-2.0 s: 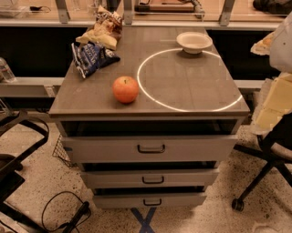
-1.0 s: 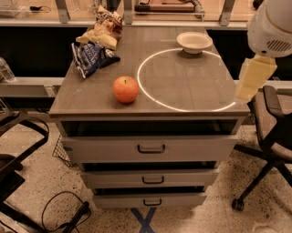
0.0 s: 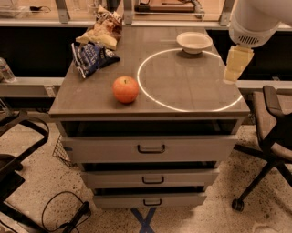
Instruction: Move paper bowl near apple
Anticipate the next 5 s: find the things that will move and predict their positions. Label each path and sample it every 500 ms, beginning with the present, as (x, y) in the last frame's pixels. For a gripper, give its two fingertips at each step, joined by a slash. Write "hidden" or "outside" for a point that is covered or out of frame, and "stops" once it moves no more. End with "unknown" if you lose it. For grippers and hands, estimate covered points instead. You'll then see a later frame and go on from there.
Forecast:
robot gripper: (229, 82)/(235, 14) (227, 75)/(237, 11) (221, 64)/(236, 6) (224, 55)/(235, 2) (224, 52)/(234, 1) (222, 54)/(227, 1) (221, 54)/(220, 1) (220, 48)/(220, 0) (218, 52)/(219, 1) (216, 55)/(218, 2) (209, 58)/(213, 5)

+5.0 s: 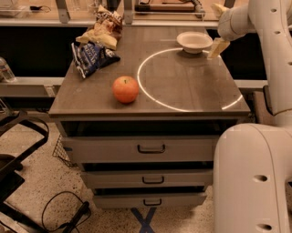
white paper bowl: (194, 42) (194, 42) (194, 42) (194, 41) (191, 35) (192, 34) (192, 33) (204, 14) hidden hidden (223, 12)
robot gripper: (209, 58)/(213, 5) (203, 60)/(206, 8) (200, 58)/(204, 8) (197, 50)/(198, 20) (196, 38)/(195, 32) (196, 39)/(197, 33) (198, 38)/(198, 31) (210, 18)/(211, 11) outside outside (232, 25)/(235, 11)

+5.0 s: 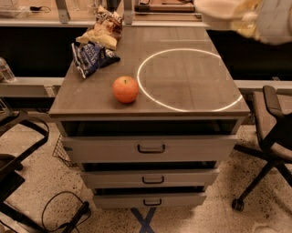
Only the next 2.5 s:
white paper bowl: (223, 12) (210, 40) (197, 67) (186, 85) (181, 85) (181, 85)
robot gripper: (232, 25)/(235, 11) (219, 50)/(221, 39) (207, 76)/(207, 67) (196, 95)/(195, 87) (190, 100)/(189, 93) (189, 101)/(188, 94)

